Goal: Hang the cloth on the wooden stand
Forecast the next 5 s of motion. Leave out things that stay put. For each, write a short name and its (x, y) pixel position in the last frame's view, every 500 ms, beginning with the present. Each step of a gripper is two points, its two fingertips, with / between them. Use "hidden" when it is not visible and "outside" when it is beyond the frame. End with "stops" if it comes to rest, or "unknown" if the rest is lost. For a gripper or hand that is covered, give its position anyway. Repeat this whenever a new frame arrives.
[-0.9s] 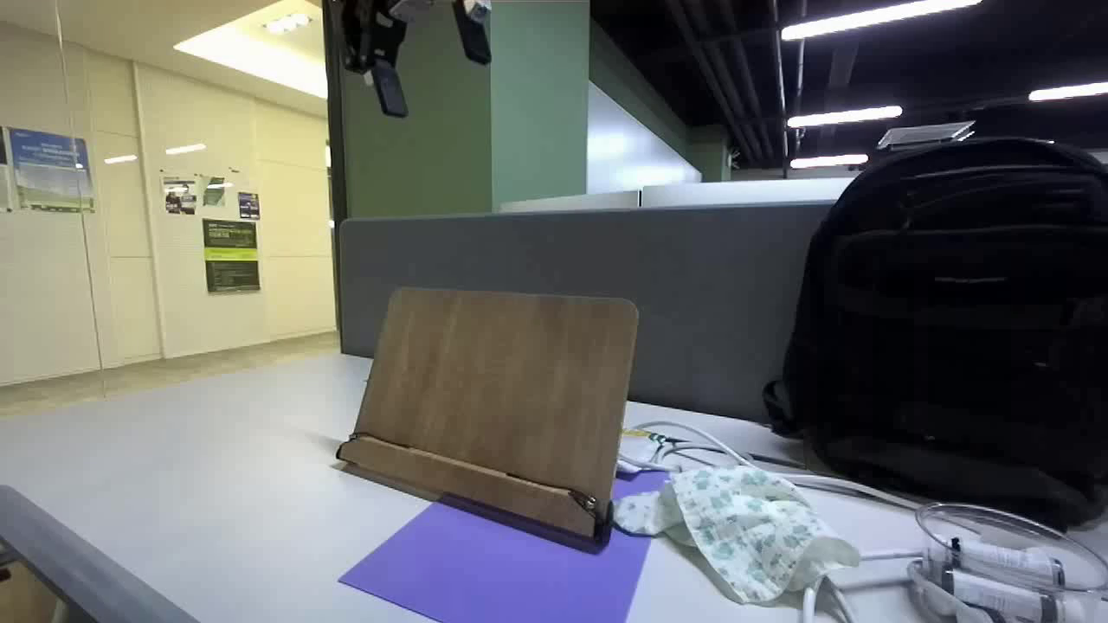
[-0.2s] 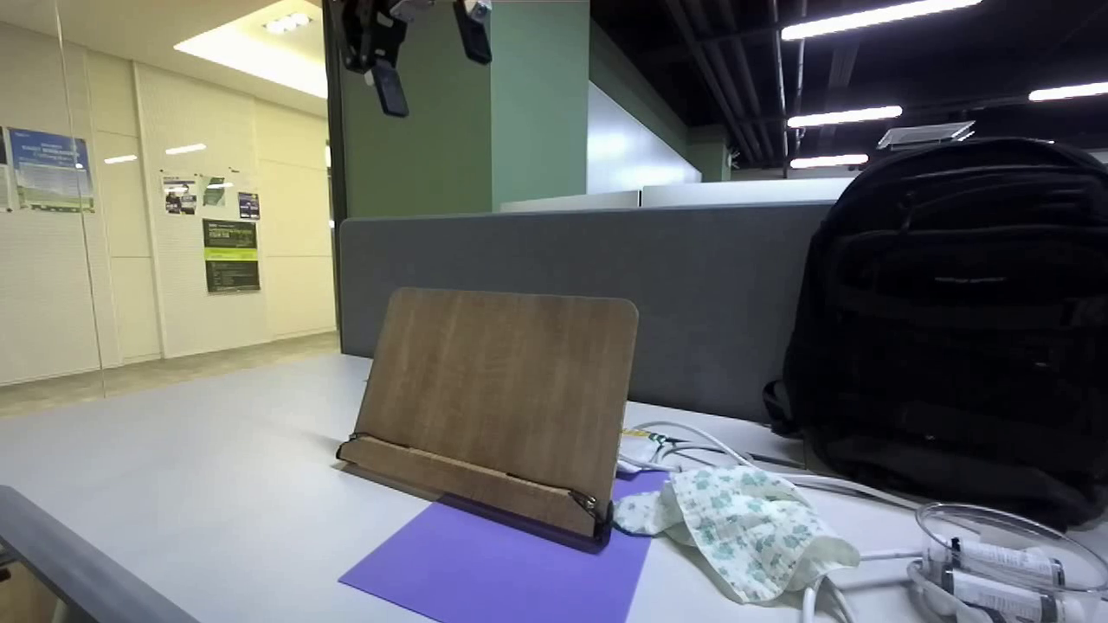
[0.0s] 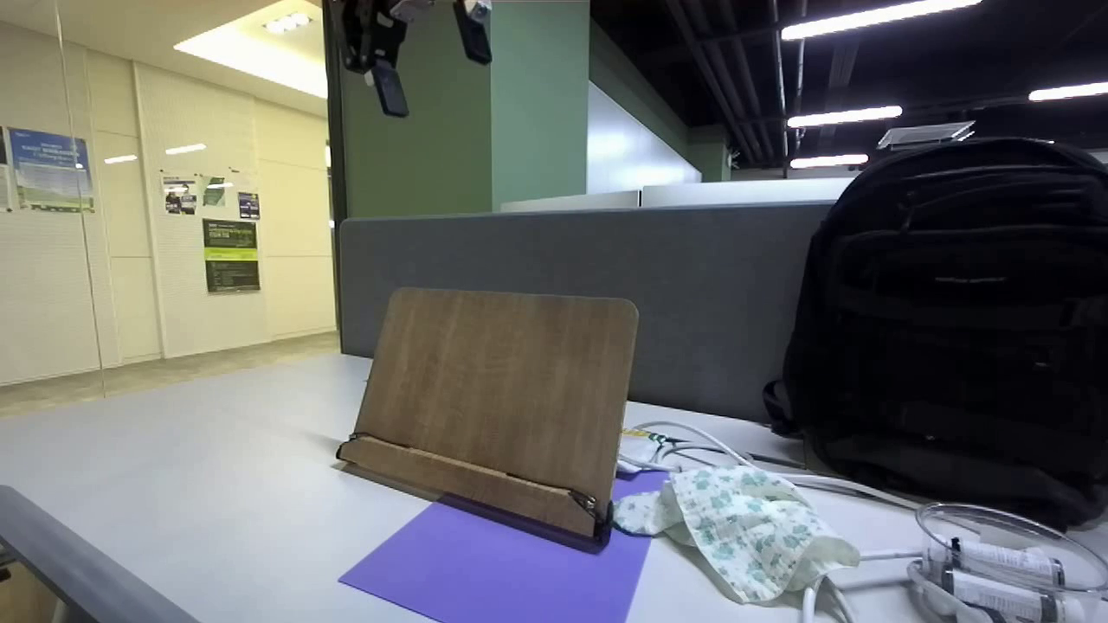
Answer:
gripper: (478, 60)/(400, 111) (554, 68)/(478, 121) (648, 142)/(562, 183) (728, 190)/(640, 220) (729, 201)/(641, 227) (791, 257)/(694, 264) (787, 338)/(705, 336) (774, 404)/(707, 397) (772, 442)/(706, 430) (751, 456)/(687, 436) (779, 463)/(712, 441)

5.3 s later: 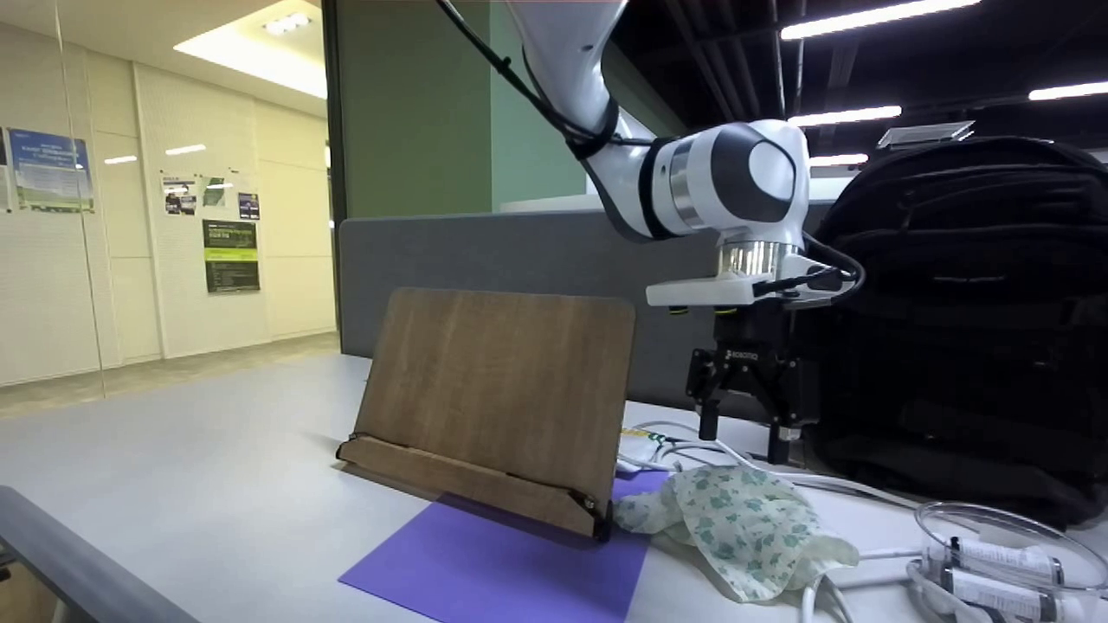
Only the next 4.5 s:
white cloth with green floral print: (741, 528) (741, 528) (741, 527) (735, 514) (718, 478) (678, 381) (620, 360) (556, 306) (533, 303) (532, 336)
gripper: (778, 464)/(712, 443) (766, 481)/(702, 460) (747, 484)/(708, 470) (727, 476)/(721, 474) (712, 385)/(711, 385) (679, 274)/(678, 274) (593, 239)/(592, 239) (498, 214)/(498, 214) (489, 241)/(488, 241) (510, 282)/(487, 283)

